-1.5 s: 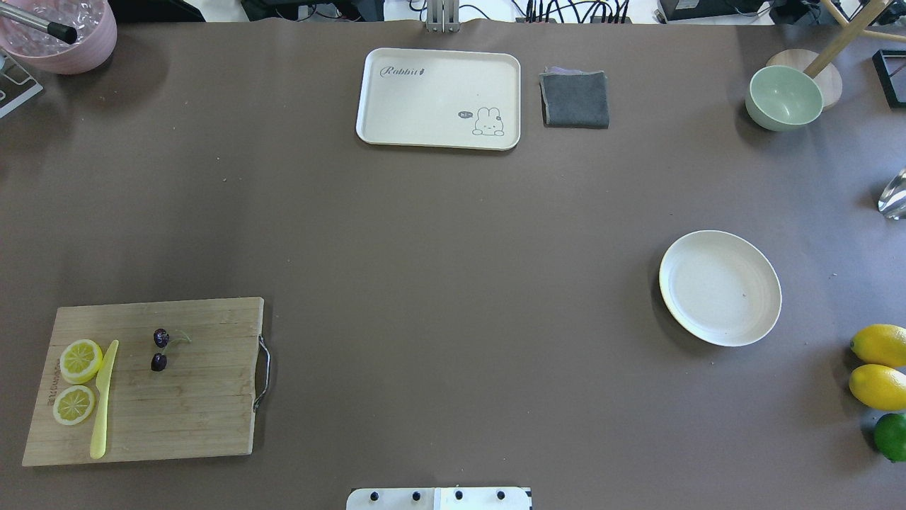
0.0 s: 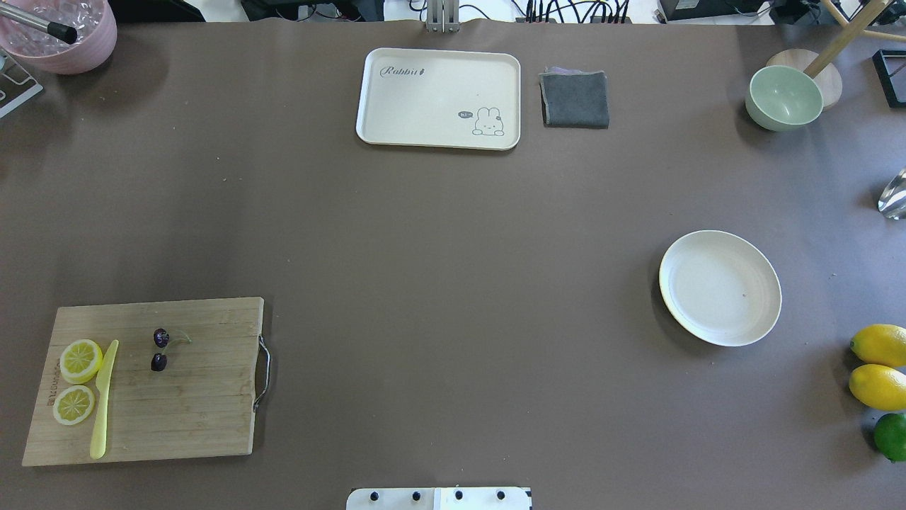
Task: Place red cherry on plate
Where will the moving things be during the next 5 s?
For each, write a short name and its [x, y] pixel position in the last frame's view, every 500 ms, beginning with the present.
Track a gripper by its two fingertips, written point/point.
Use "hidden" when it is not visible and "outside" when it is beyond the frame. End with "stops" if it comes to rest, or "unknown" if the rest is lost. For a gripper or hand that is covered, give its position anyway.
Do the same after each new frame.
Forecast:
robot's right gripper: outside outside outside outside [866, 168]/outside [744, 203]/[789, 199] [719, 247]/[762, 243] [746, 272]/[789, 268] [754, 277]/[798, 275] [748, 281]/[785, 279] [749, 283]/[778, 282]

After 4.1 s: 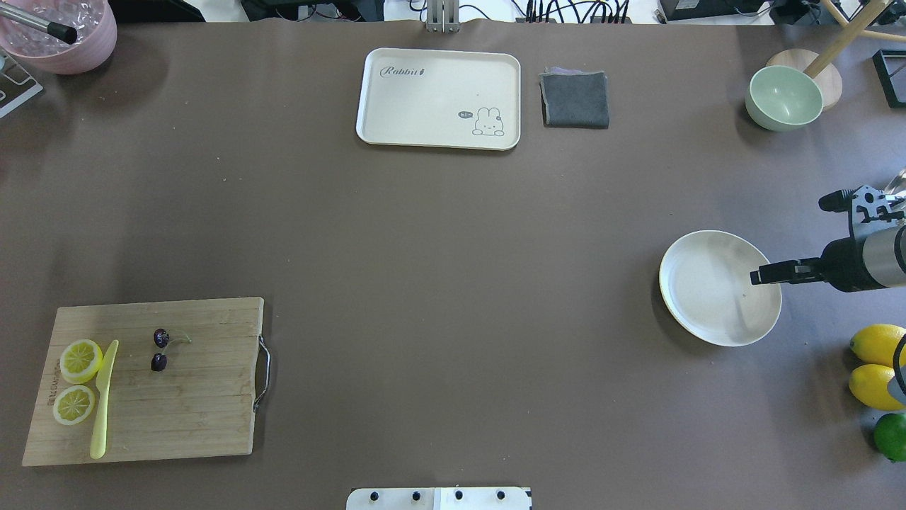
round white plate: [721, 288] [721, 288] [716, 288] [709, 288] [689, 269] [575, 248] [473, 237] [453, 250] [434, 262] [423, 269] [423, 269]
robot's left gripper: outside outside outside outside outside outside outside outside outside outside outside/[8, 143]
robot's right gripper: [754, 278]/[797, 276] [748, 282]/[782, 280] [749, 283]/[777, 282] [761, 283]/[763, 283] [743, 266]/[746, 266] [647, 217]/[649, 217] [518, 241]/[520, 241] [482, 263]/[485, 263] [480, 262]/[485, 262] [470, 246]/[509, 249] [525, 200]/[577, 208]

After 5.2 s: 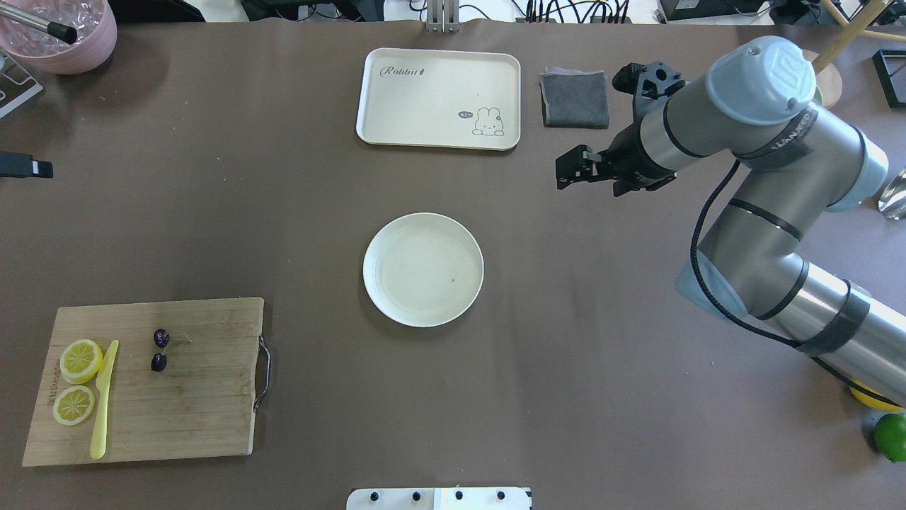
pair of dark red cherries: [161, 350] [161, 350] [161, 350] [161, 350] [161, 350] [161, 350] [156, 347] [161, 328] [190, 279] [328, 262] [413, 252]
robot's left gripper: [6, 172]/[55, 172] [80, 233]/[137, 230] [135, 294]/[188, 291] [131, 320]/[184, 319] [129, 333]/[181, 334] [144, 339]/[181, 340] [155, 339]/[170, 339] [153, 320]/[159, 320] [189, 267]/[195, 266] [335, 226]/[340, 225] [425, 254]/[430, 253]
robot's right gripper: [561, 184]/[612, 191] [611, 173]/[661, 177] [617, 171]/[668, 175] [621, 168]/[671, 172] [624, 165]/[674, 169] [624, 164]/[675, 168] [624, 164]/[675, 168] [624, 164]/[675, 168] [624, 164]/[675, 169] [628, 166]/[679, 170] [635, 169]/[686, 174]

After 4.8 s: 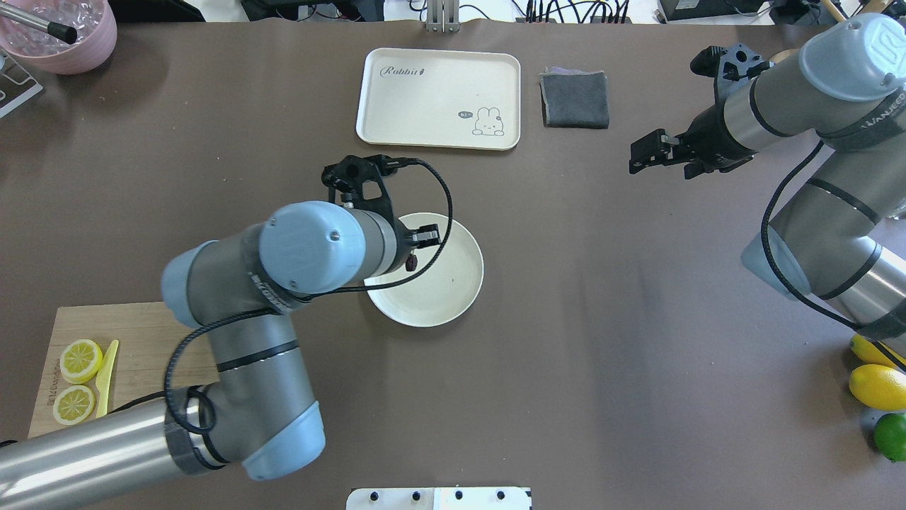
pair of dark red cherries: [413, 252] hidden hidden hidden [425, 273] stops
robot's left gripper: [407, 244]/[412, 243] [425, 264]/[430, 264] [419, 268]/[435, 266] [375, 223]/[429, 218] [246, 111]/[302, 115] [110, 71]/[171, 76] outside/[28, 77] outside outside outside outside
robot's right gripper: [633, 168]/[684, 173] [636, 169]/[687, 174] [634, 167]/[685, 171] [634, 166]/[684, 170] [661, 162]/[713, 163] [751, 153]/[802, 147] [872, 143]/outside outside outside outside outside

